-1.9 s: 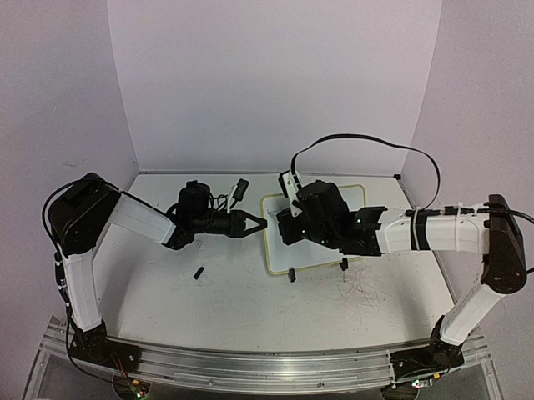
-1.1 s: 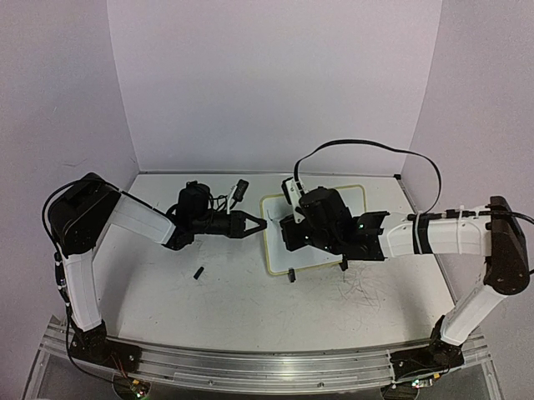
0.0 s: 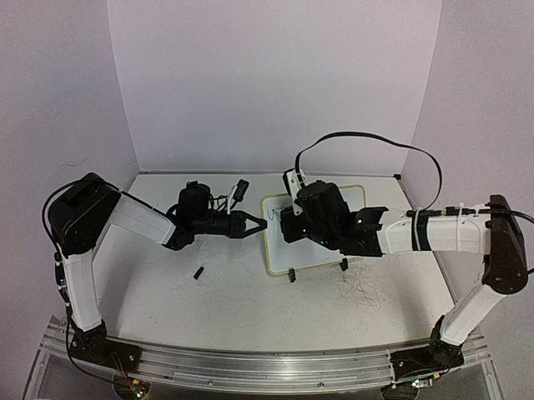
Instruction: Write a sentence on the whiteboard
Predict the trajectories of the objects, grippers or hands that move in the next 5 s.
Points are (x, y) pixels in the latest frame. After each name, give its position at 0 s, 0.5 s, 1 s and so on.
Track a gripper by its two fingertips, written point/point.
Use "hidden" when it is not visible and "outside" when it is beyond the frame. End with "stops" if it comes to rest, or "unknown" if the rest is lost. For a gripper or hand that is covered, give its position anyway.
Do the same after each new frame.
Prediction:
whiteboard marker: (285, 217) (286, 219) (287, 221) (289, 224) (291, 222) (291, 217) (292, 217) (300, 222) (297, 222) stops
robot's right gripper: (284, 213)/(287, 212) (284, 215)/(287, 214) (288, 221)/(291, 220) (289, 223)/(292, 222) (290, 220)/(293, 219) (289, 213)/(292, 212) (290, 211)/(294, 211) (298, 219)/(301, 218) (295, 220)/(299, 219) stops

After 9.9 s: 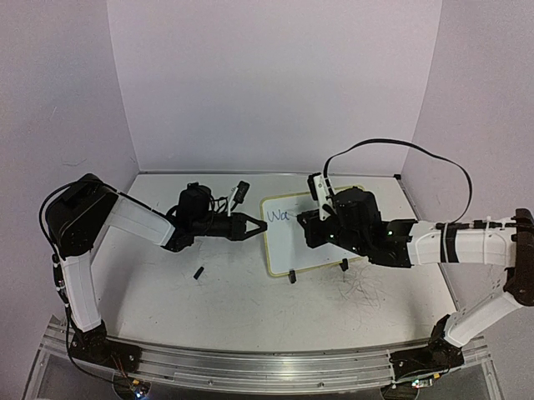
robot's right gripper: (299, 218)/(302, 217) (300, 218)/(304, 217) (301, 216)/(304, 215) (301, 215)/(305, 215) (302, 216)/(305, 216) (302, 221)/(306, 221) (302, 223)/(306, 223) (302, 222)/(306, 222) (303, 219)/(306, 218) (305, 216)/(308, 216) (310, 215)/(313, 214)

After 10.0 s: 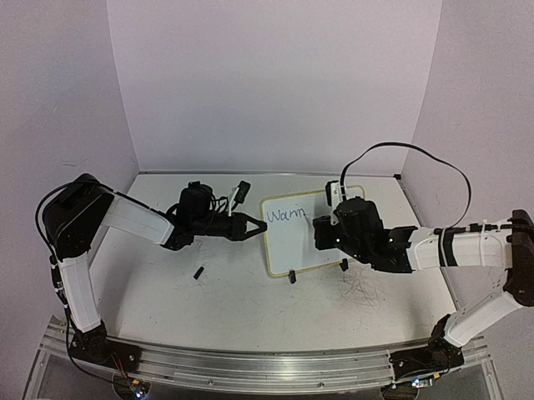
whiteboard marker: (315, 223) (321, 213) (319, 211) (318, 212) (318, 212) (319, 217) (320, 222) (323, 218) (317, 217) (320, 216) (324, 214)
robot's right gripper: (315, 222)/(319, 222) (320, 211)/(324, 211) (318, 209)/(321, 209) (317, 210)/(320, 210) (317, 211)/(320, 210) (317, 217)/(321, 216) (320, 222)/(323, 221) (321, 215)/(325, 215) (316, 215)/(319, 215) (316, 214)/(320, 214) (326, 210)/(329, 210)

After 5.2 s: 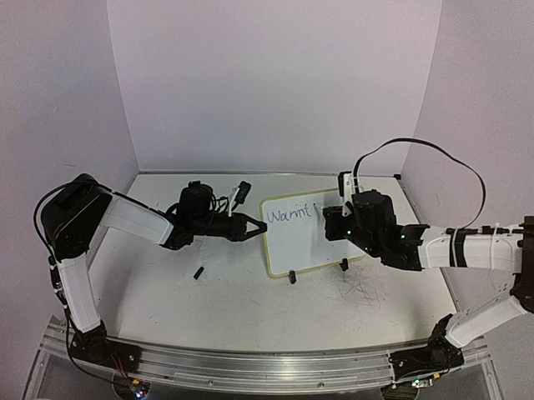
whiteboard marker: (326, 212) (324, 209) (324, 212) (325, 220) (325, 223) (324, 217) (326, 216) (327, 218) (328, 220) (336, 215) (344, 209)
robot's right gripper: (325, 211)/(328, 211) (322, 208)/(326, 208) (322, 210)/(325, 210) (324, 220)/(327, 219) (325, 222)/(328, 222) (323, 215)/(326, 215) (325, 215)/(329, 215) (325, 217)/(329, 217) (326, 219)/(329, 219) (340, 210)/(343, 210) (345, 207)/(349, 207)

